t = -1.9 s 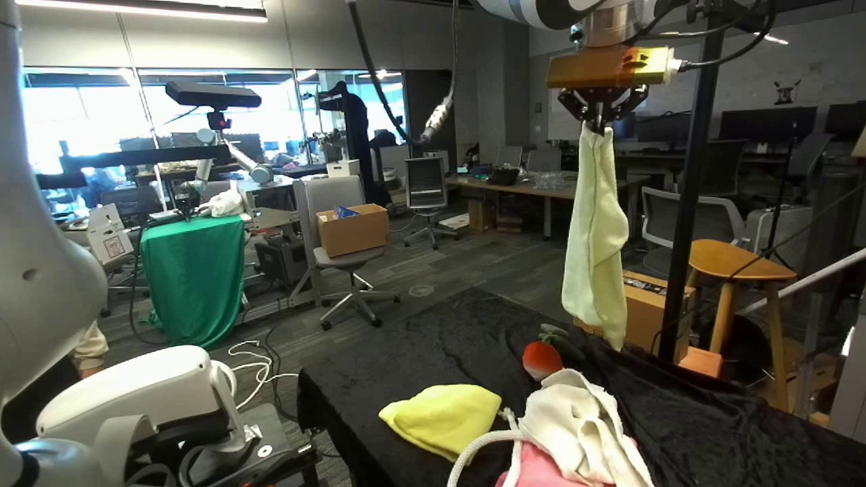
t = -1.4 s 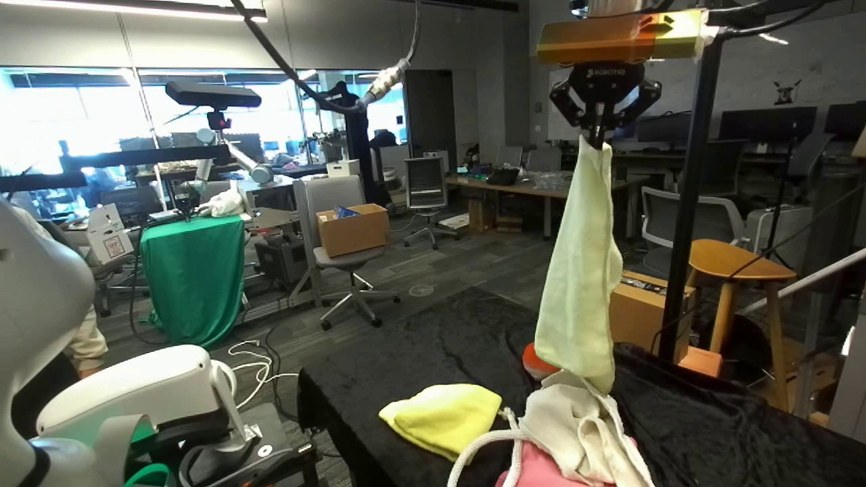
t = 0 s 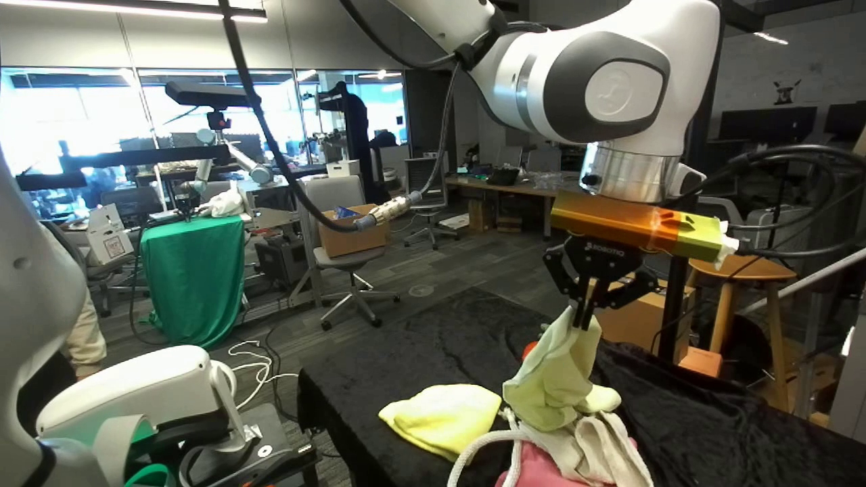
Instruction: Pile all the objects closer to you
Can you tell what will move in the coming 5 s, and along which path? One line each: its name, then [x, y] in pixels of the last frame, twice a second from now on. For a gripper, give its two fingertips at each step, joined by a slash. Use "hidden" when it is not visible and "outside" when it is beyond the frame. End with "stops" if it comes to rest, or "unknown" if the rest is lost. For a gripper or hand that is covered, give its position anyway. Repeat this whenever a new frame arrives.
pale green cloth: [555, 379] [553, 390] [541, 426] stops
gripper: [586, 326]/[581, 325] [571, 353]/[561, 350] [583, 357]/[532, 342] [583, 309]/[523, 302] [558, 298]/[511, 293] [554, 315]/[514, 304] [552, 333]/[516, 319] [556, 350]/[521, 335] [558, 360]/[523, 344] [557, 364]/[532, 353] [551, 354]/[544, 351]

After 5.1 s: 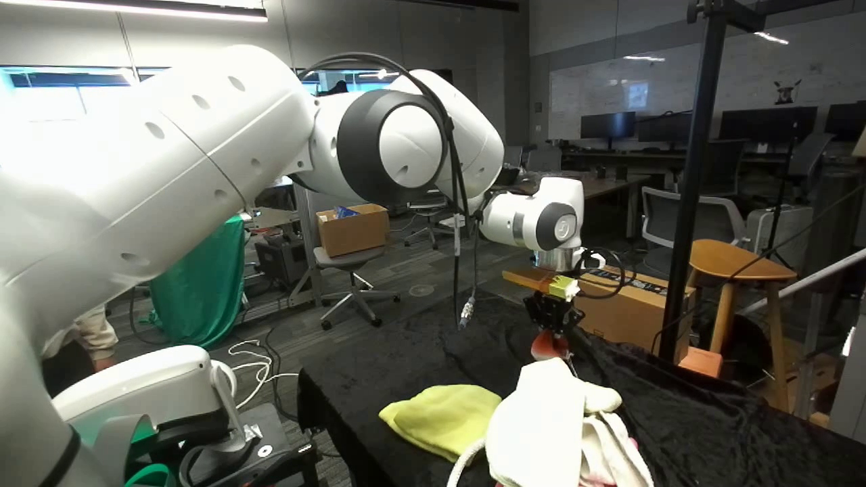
red plush radish with green leaves: [553, 348] [570, 330] [575, 336] [565, 343] [539, 346] [539, 362] [548, 386] [551, 399] [551, 402] [552, 398] [553, 392]
gripper: [554, 347]/[548, 344] [574, 326]/[567, 323] [583, 335]/[575, 332] [572, 343]/[563, 340] [539, 340]/[530, 338] [542, 360]/[533, 357] [554, 387]/[546, 383] [557, 409]/[549, 404] [557, 410]/[550, 406] [570, 418]/[541, 399] [581, 401]/[537, 375]

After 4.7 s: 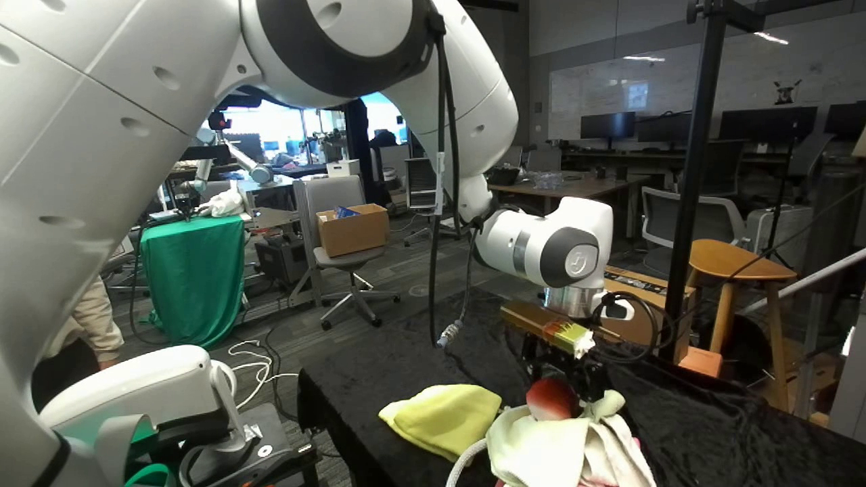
red plush radish with green leaves: [553, 395] [553, 390] [553, 390] [553, 391] [546, 391] [516, 392] [504, 392] stops
gripper: [577, 415]/[538, 390] [583, 387]/[538, 362] [569, 364]/[523, 343] [560, 358]/[511, 342] [538, 392]/[489, 380] [490, 393]/[446, 383] [482, 397]/[440, 386] [472, 400]/[431, 386] [435, 394]/[399, 377] [426, 412]/[391, 392] [427, 417]/[393, 398]

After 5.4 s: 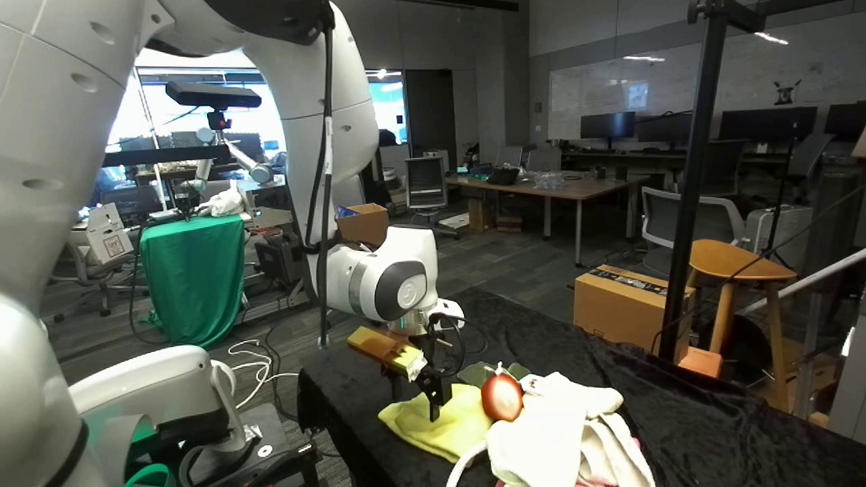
yellow cloth: [444, 418] [444, 418] [444, 418] [444, 418] [444, 419] [445, 412] [447, 403] [468, 387] [505, 367] [532, 368] [547, 399]
gripper: [434, 416]/[399, 398] [434, 418]/[398, 401] [433, 420]/[397, 402] [432, 420]/[397, 403] [420, 423]/[403, 414] [418, 416]/[415, 415] [458, 364]/[455, 362] [497, 310]/[494, 309] [533, 274]/[530, 272] [572, 278]/[568, 276] [578, 300]/[571, 296]

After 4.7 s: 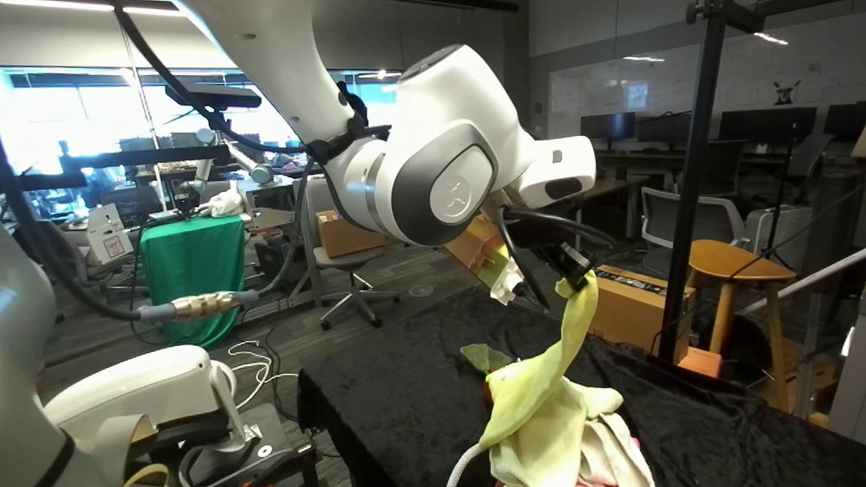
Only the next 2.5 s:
yellow cloth: [540, 371] [550, 413] stops
gripper: [580, 284]/[576, 281] [574, 310]/[559, 300] [570, 329]/[531, 305] [485, 349]/[443, 328] [452, 319]/[401, 302] [456, 250]/[396, 240]

